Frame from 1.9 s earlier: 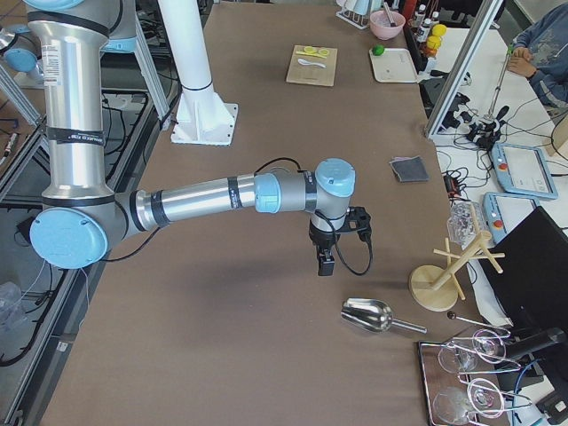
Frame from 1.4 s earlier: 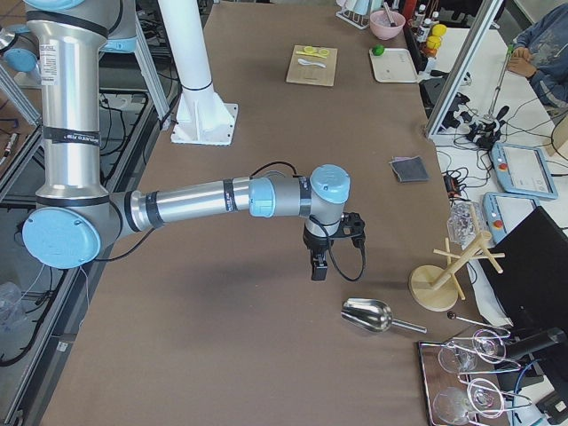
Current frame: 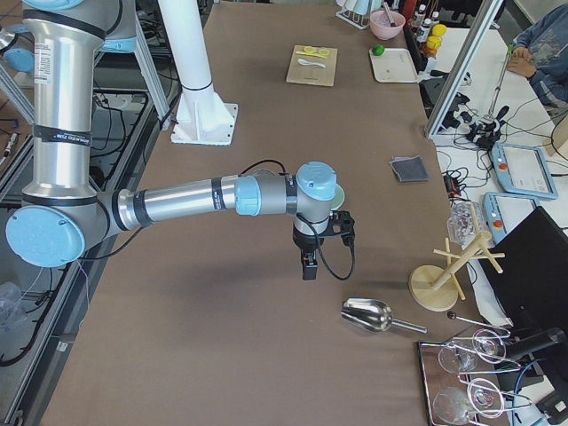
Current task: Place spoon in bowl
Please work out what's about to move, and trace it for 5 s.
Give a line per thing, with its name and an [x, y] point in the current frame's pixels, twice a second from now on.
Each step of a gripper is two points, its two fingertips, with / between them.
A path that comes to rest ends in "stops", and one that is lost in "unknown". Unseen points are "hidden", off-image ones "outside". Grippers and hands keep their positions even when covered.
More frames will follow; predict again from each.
light green bowl: [326, 197] [326, 197] [326, 197] [326, 197] [326, 197] [326, 197] [326, 197] [325, 195] [321, 184] [314, 162] [308, 141]
robot's left gripper: outside outside outside [323, 3]/[322, 11] [320, 21]/[321, 29] [318, 30]/[319, 37] [316, 32]/[316, 40] [313, 37]/[313, 44] [306, 46]/[307, 53] [306, 51]/[305, 57] [311, 56]/[310, 61]
robot's right gripper: [303, 248]/[307, 277] [307, 242]/[312, 270] [315, 223]/[320, 249] [320, 198]/[322, 221] [327, 196]/[328, 217] [324, 200]/[326, 220] [321, 205]/[322, 220] [321, 210]/[321, 212] [326, 188]/[326, 189] [321, 150]/[321, 151] [306, 139]/[306, 140]

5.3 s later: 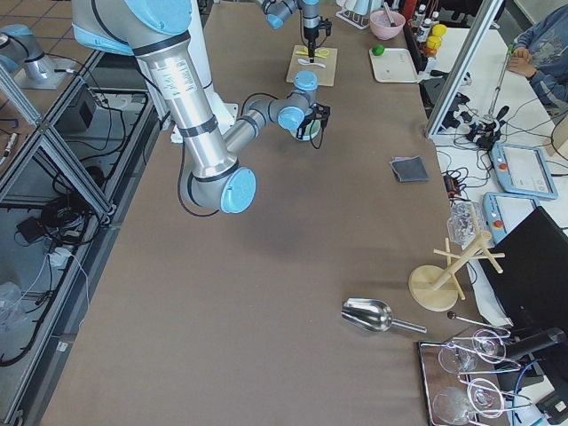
white plastic spoon: [311, 63] [311, 63] [311, 63] [313, 64] [318, 68] [318, 81] [317, 100] [313, 119] [311, 125] stops
robot's left gripper: [312, 58]/[311, 63] [313, 61]/[312, 66] [313, 63]/[313, 66] [313, 63]/[313, 65] [321, 67]/[321, 69] [320, 85]/[320, 86] [321, 106]/[322, 107] [320, 109]/[322, 112] [324, 71]/[325, 78] [334, 25]/[331, 32] outside
robot's right gripper: [301, 137]/[301, 138] [299, 136]/[298, 137] [298, 136]/[298, 137] [299, 134]/[299, 136] [313, 124]/[310, 140] [329, 146]/[329, 166] [333, 163]/[335, 184] [333, 165]/[335, 186] [341, 171]/[344, 192] [351, 197]/[358, 221] [342, 227]/[351, 254]

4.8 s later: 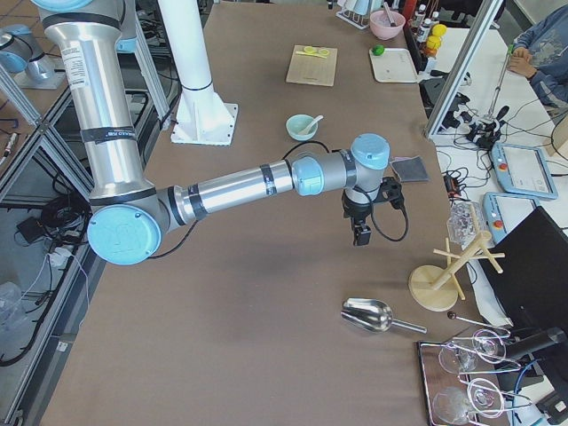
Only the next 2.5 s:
robot's left gripper: [334, 6]/[330, 13] outside outside stops
robot's right gripper: [348, 215]/[357, 241] [337, 234]/[344, 262] [331, 236]/[340, 264] [326, 240]/[336, 268] [324, 241]/[334, 269] [321, 244]/[331, 272]

